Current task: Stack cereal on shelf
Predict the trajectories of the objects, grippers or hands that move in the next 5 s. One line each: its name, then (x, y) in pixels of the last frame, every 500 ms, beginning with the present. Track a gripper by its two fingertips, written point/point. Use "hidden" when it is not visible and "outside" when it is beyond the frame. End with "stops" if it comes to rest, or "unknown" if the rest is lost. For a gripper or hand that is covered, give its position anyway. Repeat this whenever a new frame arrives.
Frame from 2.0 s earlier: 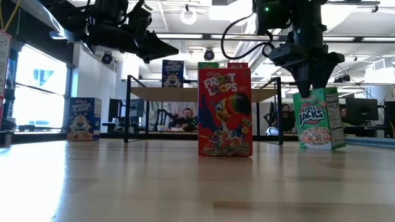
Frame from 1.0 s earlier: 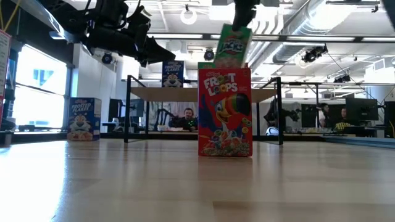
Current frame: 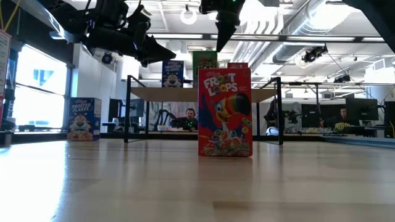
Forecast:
robot's left gripper: (176, 56)/(176, 56) (176, 56)/(176, 56) (176, 58)/(176, 58) (192, 67)/(192, 67) (196, 78)/(196, 78) (195, 78)/(195, 78) (195, 74)/(195, 74) (199, 70)/(199, 70) (200, 68)/(200, 68) (198, 70)/(198, 70) (197, 71)/(197, 71)
robot's right gripper: (217, 52)/(218, 51) (226, 39)/(227, 38) (213, 53)/(213, 53) (208, 71)/(208, 71) (208, 72)/(208, 72) (212, 75)/(212, 75) (217, 76)/(217, 76) (222, 79)/(222, 79) (226, 82)/(226, 82) (226, 83)/(226, 83) (223, 82)/(223, 82)

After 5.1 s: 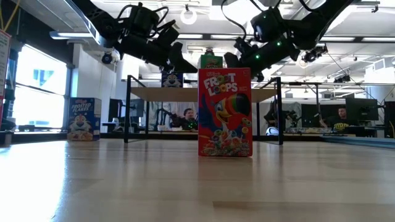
robot's left gripper: (197, 70)/(197, 70) (199, 66)/(199, 66) (194, 56)/(194, 56) (189, 56)/(189, 56) (189, 56)/(189, 56) (185, 61)/(185, 61) (185, 59)/(185, 59) (185, 60)/(185, 60) (190, 69)/(190, 69) (195, 75)/(195, 75) (195, 57)/(195, 57)
robot's right gripper: (221, 83)/(221, 83) (218, 83)/(218, 83) (206, 73)/(206, 73) (198, 77)/(198, 77) (198, 75)/(198, 75) (225, 64)/(225, 64) (222, 80)/(222, 80) (221, 79)/(221, 79) (210, 64)/(210, 64) (210, 73)/(210, 73) (215, 62)/(215, 62)

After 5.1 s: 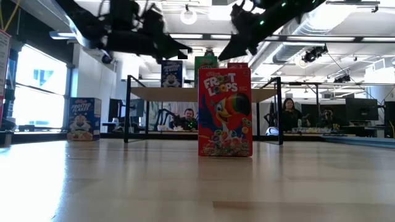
red Froot Loops box: (225, 112) (225, 112) (225, 112) (225, 112) (225, 112) (225, 112) (225, 112) (225, 112) (225, 112) (232, 91) (240, 69)
robot's left gripper: (191, 50)/(191, 50) (179, 44)/(179, 44) (178, 49)/(178, 49) (178, 50)/(178, 50) stops
robot's right gripper: (218, 59)/(218, 59) (220, 45)/(221, 57) (219, 58)/(223, 73) (224, 79)/(225, 91) (228, 79)/(228, 91) (230, 80)/(230, 90) (227, 70)/(226, 80) (223, 71)/(224, 82) (227, 87)/(226, 97) (229, 88)/(227, 94) (248, 53)/(245, 60)

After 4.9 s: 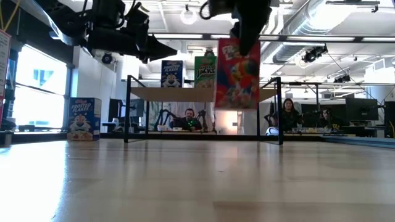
red Froot Loops box: (238, 74) (247, 62) (251, 67) (251, 71) (248, 73) (248, 73) (244, 73) (240, 73) stops
robot's left gripper: (177, 52)/(177, 52) (177, 53)/(177, 53) (177, 53)/(177, 53) (177, 53)/(177, 53) (177, 53)/(177, 53) (177, 54)/(177, 54) (177, 55)/(177, 55) (160, 52)/(160, 52) (111, 71)/(111, 71) (105, 85)/(105, 85) (105, 74)/(105, 74)
robot's right gripper: (242, 57)/(240, 64) (254, 43)/(252, 48) (256, 57)/(254, 59) (253, 62)/(252, 61) (248, 59)/(247, 55) (270, 65)/(271, 65) (257, 88)/(257, 88) (262, 79)/(262, 79) (265, 62)/(265, 62) (267, 59)/(267, 59) (265, 56)/(265, 56)

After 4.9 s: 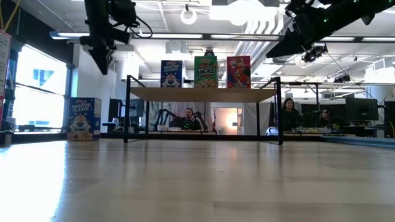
blue Frosted Flakes box: (85, 119) (85, 119) (85, 119) (85, 119) (79, 119) (76, 119) stops
robot's left gripper: (105, 75)/(105, 75) (104, 76)/(102, 76) (108, 81)/(107, 81) (106, 89)/(103, 89) (100, 96)/(96, 95) (89, 98)/(83, 99) (90, 100)/(85, 100) (89, 98)/(85, 98) (89, 95)/(84, 97) (87, 96)/(82, 98) (86, 98)/(83, 99)

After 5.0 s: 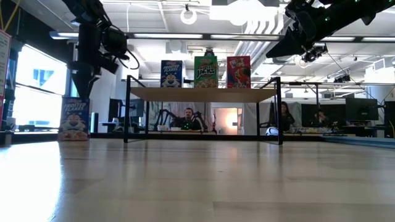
robot's left gripper: (86, 98)/(83, 99) (88, 100)/(85, 101) (88, 97)/(86, 98) (86, 94)/(84, 96) (86, 91)/(83, 93) (77, 99)/(74, 101) (82, 99)/(80, 101) (82, 91)/(82, 91) (85, 84)/(85, 84) (85, 85)/(85, 85) (81, 85)/(81, 84)

